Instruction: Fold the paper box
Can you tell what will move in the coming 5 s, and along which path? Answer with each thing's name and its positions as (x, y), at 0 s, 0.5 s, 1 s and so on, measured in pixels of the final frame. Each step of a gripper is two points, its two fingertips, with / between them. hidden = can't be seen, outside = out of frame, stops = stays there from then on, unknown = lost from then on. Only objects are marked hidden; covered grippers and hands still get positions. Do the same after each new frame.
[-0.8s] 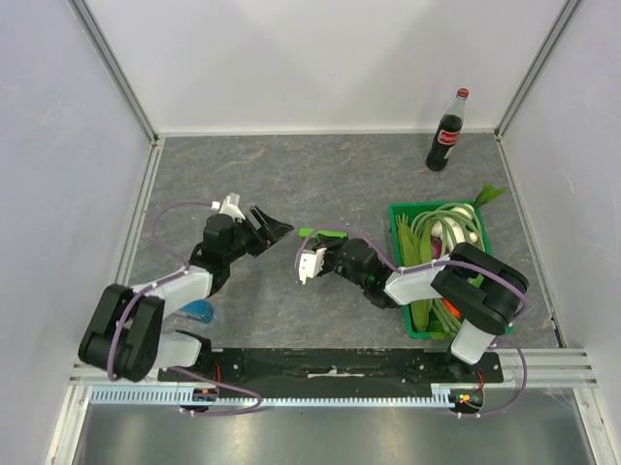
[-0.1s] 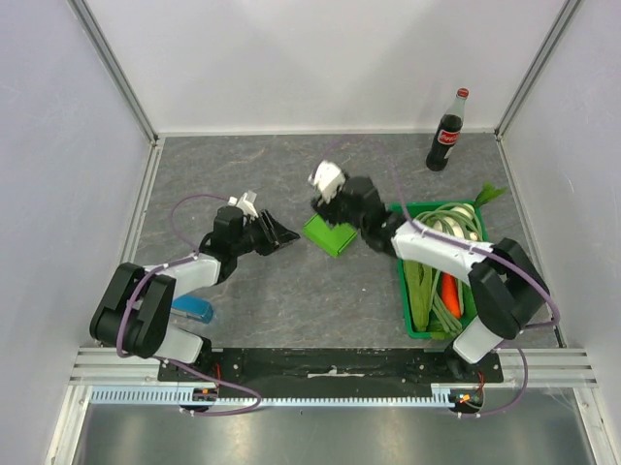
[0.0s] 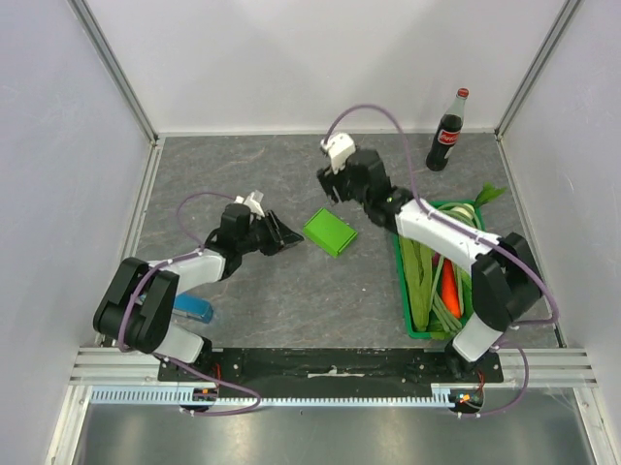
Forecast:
green paper box: (330, 232) (331, 232) (334, 231) (329, 230) (326, 236) (324, 238) (320, 241) (314, 245) (310, 249) stops
robot's left gripper: (297, 242)/(302, 239) (309, 245)/(309, 245) (310, 236)/(310, 236) (313, 231)/(313, 231) (306, 234)/(307, 234) (296, 254)/(297, 254) (321, 259)/(321, 259) (313, 262)/(314, 262) (271, 236)/(286, 231) (292, 256)/(319, 241) (301, 268)/(315, 255)
robot's right gripper: (327, 186)/(347, 172) (354, 206)/(355, 205) (346, 215)/(346, 215) (336, 221)/(336, 221) (337, 224)/(338, 223) (346, 237)/(350, 236) (344, 241)/(344, 241) (336, 236)/(341, 236) (340, 259)/(362, 253) (364, 234)/(389, 230) (377, 241)/(403, 235)

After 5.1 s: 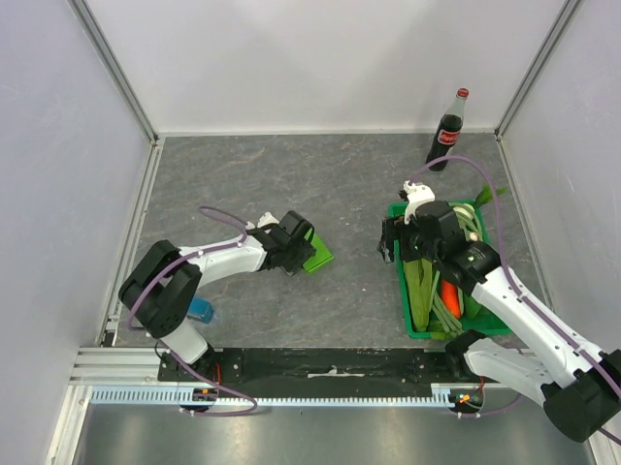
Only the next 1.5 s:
green paper box: (310, 249) (317, 217) (281, 169) (265, 149)
robot's left gripper: (301, 265)/(312, 254) (311, 233)/(314, 223) (282, 176)/(281, 168) (269, 173)/(271, 147)

